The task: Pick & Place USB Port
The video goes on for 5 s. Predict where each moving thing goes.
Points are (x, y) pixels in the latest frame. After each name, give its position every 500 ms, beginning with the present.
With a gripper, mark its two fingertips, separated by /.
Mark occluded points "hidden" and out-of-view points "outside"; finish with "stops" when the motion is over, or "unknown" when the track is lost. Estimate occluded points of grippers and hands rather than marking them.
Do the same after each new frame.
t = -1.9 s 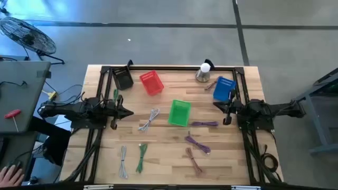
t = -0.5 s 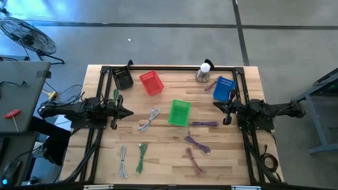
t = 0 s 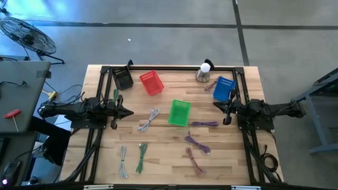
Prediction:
purple USB cable: (204, 123) (204, 123) (204, 123) (204, 123) (204, 123) (204, 123) (204, 123) (204, 123) (204, 123) (202, 124) (193, 124)
robot's left gripper: (134, 114)/(134, 114) (134, 114)/(134, 114) (133, 114)/(133, 114) (134, 113)/(133, 115) (134, 110)/(133, 115) (134, 110)/(133, 115) (134, 107)/(134, 112) (134, 109)/(133, 114) (134, 110)/(133, 115) (134, 109)/(133, 115) (132, 106)/(131, 112)
robot's right gripper: (213, 104)/(213, 103) (213, 104)/(213, 103) (213, 105)/(213, 105) (214, 102)/(215, 97) (213, 107)/(213, 97) (211, 118)/(209, 110) (206, 125)/(206, 118) (207, 125)/(206, 120) (206, 127)/(206, 121) (206, 124)/(206, 124) (200, 125)/(200, 124)

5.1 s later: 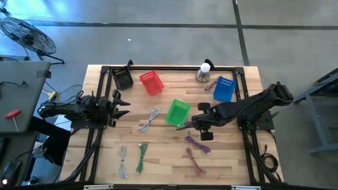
purple USB cable: (191, 125) (180, 126) (169, 127) (167, 125) (166, 123) (164, 120) (159, 116) (143, 96) (118, 77) (120, 80) (122, 81)
robot's left gripper: (131, 106)/(130, 112) (131, 111)/(130, 118) (152, 112)/(150, 119) (164, 119)/(160, 126) (165, 118)/(162, 125) (164, 118)/(162, 125) (165, 121)/(164, 121) (161, 101)/(161, 101) (119, 70)/(119, 70) (115, 69)/(116, 69) (122, 72)/(122, 72)
robot's right gripper: (198, 124)/(198, 124) (176, 126)/(176, 125) (169, 127)/(169, 127) (169, 125)/(169, 125) (168, 122)/(168, 122) (167, 118)/(167, 118) (167, 118)/(167, 117) (177, 115)/(177, 107) (184, 111)/(185, 103) (183, 110)/(185, 104) (183, 113)/(184, 106)

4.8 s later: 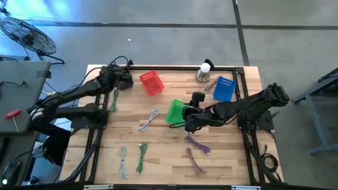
white USB cable: (149, 120) (149, 120) (149, 120) (149, 120) (149, 120) (149, 120) (149, 120) (149, 119) (151, 115) (154, 104) (156, 91)
robot's left gripper: (121, 71)/(122, 71) (124, 74)/(124, 75) (124, 76)/(127, 76) (131, 71)/(135, 72) (142, 102)/(143, 106) (144, 115)/(146, 120) (145, 118)/(147, 123) (146, 121)/(148, 126) (147, 121)/(148, 122) (150, 103)/(150, 103) (157, 87)/(158, 87)
robot's right gripper: (183, 111)/(185, 105) (183, 114)/(184, 108) (184, 117)/(184, 110) (184, 116)/(185, 110) (186, 116)/(186, 110) (186, 116)/(187, 110) (186, 118)/(187, 112) (186, 121)/(187, 115) (186, 127)/(187, 121) (179, 130)/(179, 124) (168, 123)/(167, 117)

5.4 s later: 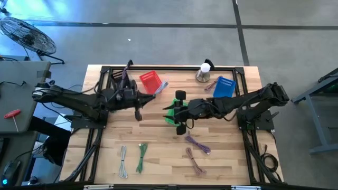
white USB cable: (156, 93) (158, 105) (159, 108) (160, 109) (193, 87) (217, 80) (224, 83) (223, 88) stops
robot's left gripper: (155, 97)/(155, 97) (159, 109)/(159, 109) (160, 110)/(160, 110) (161, 109)/(160, 113) (160, 102)/(161, 106) (159, 101)/(160, 105) (156, 104)/(157, 108) (155, 102)/(156, 106) (155, 102)/(156, 106) (154, 103)/(155, 107) (156, 112)/(156, 116)
robot's right gripper: (163, 116)/(163, 111) (161, 111)/(160, 105) (161, 113)/(160, 109) (161, 110)/(161, 109) (194, 85)/(194, 85) (223, 73)/(223, 73) (221, 83)/(221, 83) (220, 92)/(220, 92) (219, 93)/(223, 91) (208, 91)/(211, 87) (200, 118)/(200, 113)

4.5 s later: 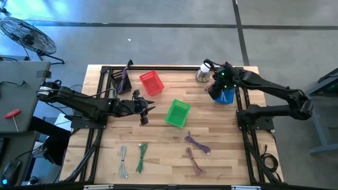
purple USB cable: (198, 144) (198, 144) (198, 144) (198, 144) (198, 144) (198, 143) (197, 136) (195, 128) (184, 122) (172, 116) (168, 114)
robot's left gripper: (154, 103)/(155, 107) (156, 112)/(156, 116) (155, 113)/(155, 117) (155, 114)/(155, 118) (154, 114)/(154, 118) (153, 115)/(154, 119) (153, 117)/(154, 121) (158, 117)/(158, 121) (161, 114)/(161, 122) (166, 113)/(165, 122) (166, 112)/(165, 120)
robot's right gripper: (208, 91)/(211, 87) (200, 118)/(200, 113) (197, 137)/(197, 131) (197, 146)/(198, 141) (196, 146)/(196, 142) (195, 145)/(195, 141) (196, 140)/(196, 139) (190, 131)/(190, 131) (174, 123)/(174, 123) (167, 116)/(167, 116) (168, 116)/(168, 116)

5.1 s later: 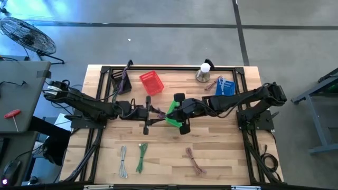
purple USB cable: (168, 114) (152, 103) (136, 92) (119, 80) (116, 79) (118, 84) (120, 86) (120, 85) (118, 84) (118, 81) (119, 80)
robot's left gripper: (166, 113)/(165, 118) (165, 112)/(165, 113) (139, 88)/(140, 89) (121, 73)/(121, 74) (111, 70)/(112, 70) (119, 85)/(119, 85) (121, 85)/(121, 85) (115, 78)/(115, 78) (113, 81)/(114, 81) (117, 77)/(117, 77) (117, 77)/(117, 77)
robot's right gripper: (168, 116)/(168, 116) (169, 115)/(168, 110) (176, 102)/(177, 96) (176, 102)/(177, 97) (177, 102)/(178, 97) (177, 103)/(178, 97) stops

